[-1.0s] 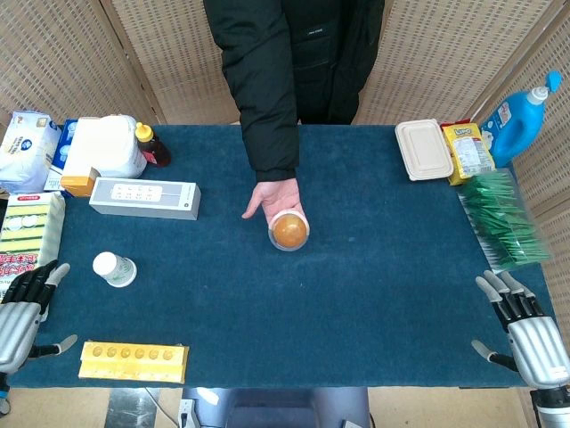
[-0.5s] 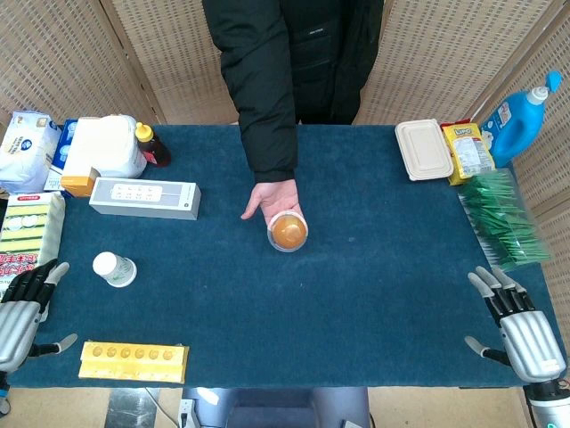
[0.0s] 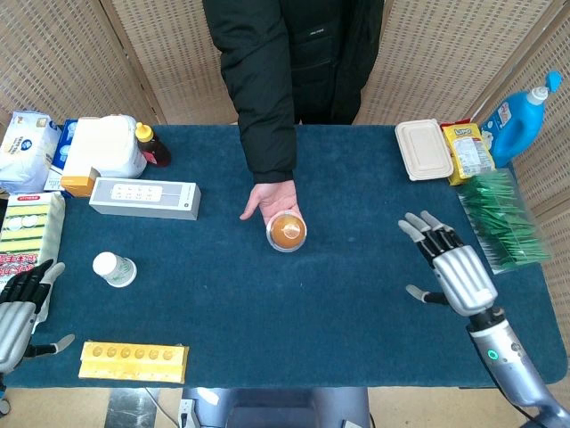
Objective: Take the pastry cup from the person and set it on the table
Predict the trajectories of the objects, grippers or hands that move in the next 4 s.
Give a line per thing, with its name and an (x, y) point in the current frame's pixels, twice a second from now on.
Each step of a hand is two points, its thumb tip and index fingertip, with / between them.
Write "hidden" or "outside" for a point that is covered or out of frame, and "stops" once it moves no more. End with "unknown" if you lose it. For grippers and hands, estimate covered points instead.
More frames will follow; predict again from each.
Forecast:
clear plastic cup with golden pastry: (287, 231) (290, 230) (290, 229) (297, 230) (308, 231) (349, 251) (339, 263) stops
left robot hand: (73, 336)/(63, 264) (70, 333)/(59, 260) (69, 331)/(56, 258) (67, 329)/(53, 256) (69, 330)/(56, 258) (70, 333)/(59, 260) (69, 336)/(59, 263) (71, 337)/(63, 264) (73, 341)/(67, 267)
right robot hand: (407, 287)/(400, 222) (326, 267)/(304, 206) (305, 260)/(286, 209) (295, 249)/(282, 214) (305, 249)/(293, 215) (347, 269)/(335, 236) (340, 280)/(324, 240) (358, 280)/(339, 231) (388, 281)/(371, 229)
person's hand: (241, 218)/(273, 240) (244, 218)/(276, 239) (244, 215)/(277, 236) (248, 214)/(282, 235) (255, 217)/(291, 235) (224, 205)/(261, 235) (215, 200)/(250, 230) (209, 198)/(243, 228) (204, 198)/(238, 226)

